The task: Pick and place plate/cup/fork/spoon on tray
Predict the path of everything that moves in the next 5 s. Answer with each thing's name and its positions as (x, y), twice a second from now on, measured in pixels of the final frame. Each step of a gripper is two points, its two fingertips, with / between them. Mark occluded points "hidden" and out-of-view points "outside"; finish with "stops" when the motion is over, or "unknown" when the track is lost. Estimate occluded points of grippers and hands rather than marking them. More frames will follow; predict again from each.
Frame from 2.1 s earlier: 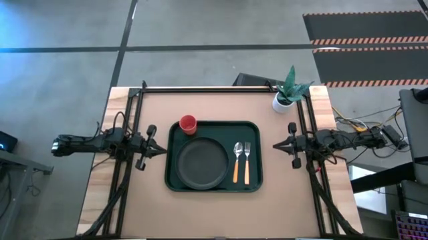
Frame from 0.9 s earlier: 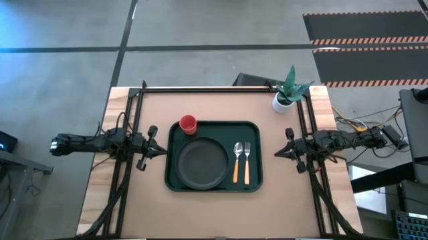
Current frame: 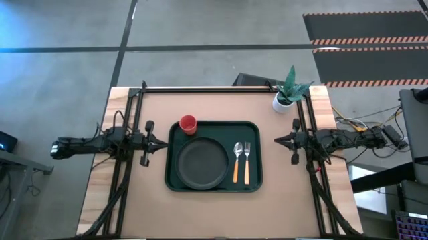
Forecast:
robot's left gripper: (168, 146)/(168, 146) (167, 148)/(167, 148) (168, 149)/(168, 149) (168, 149)/(168, 149) (166, 145)/(166, 145) (169, 143)/(169, 143) (166, 149)/(166, 149) (162, 150)/(162, 150) (160, 153)/(160, 153) (165, 156)/(165, 156) (170, 156)/(170, 156)
robot's right gripper: (274, 141)/(274, 141) (272, 147)/(272, 147) (272, 147)/(272, 147) (272, 147)/(272, 147) (273, 142)/(273, 142) (266, 142)/(266, 142) (260, 144)/(260, 144) (266, 147)/(266, 147) (266, 150)/(266, 150) (263, 152)/(263, 152) (261, 151)/(261, 151)

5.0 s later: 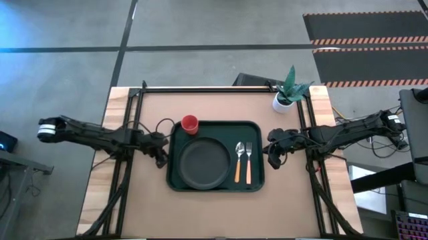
robot's right gripper: (261, 151)/(261, 151) (268, 152)/(268, 152) (276, 155)/(276, 155) (269, 159)/(269, 159) (268, 153)/(268, 153) (267, 154)/(267, 154) (265, 156)/(265, 156) (266, 159)/(266, 159) (266, 159)/(266, 159) (269, 156)/(269, 156) (267, 152)/(267, 152)

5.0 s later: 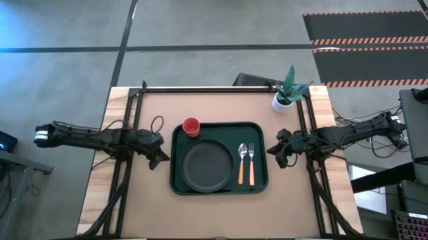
robot's left gripper: (169, 160)/(169, 160) (165, 147)/(165, 147) (155, 146)/(155, 146) (162, 151)/(162, 151) (162, 152)/(162, 152) (169, 149)/(169, 149) (171, 144)/(171, 144) stops
robot's right gripper: (267, 152)/(267, 152) (267, 140)/(267, 140) (290, 134)/(290, 134) (284, 142)/(283, 142) (275, 150)/(275, 150) (272, 153)/(272, 153) (269, 154)/(269, 154) (269, 154)/(269, 154) (275, 151)/(275, 151) stops

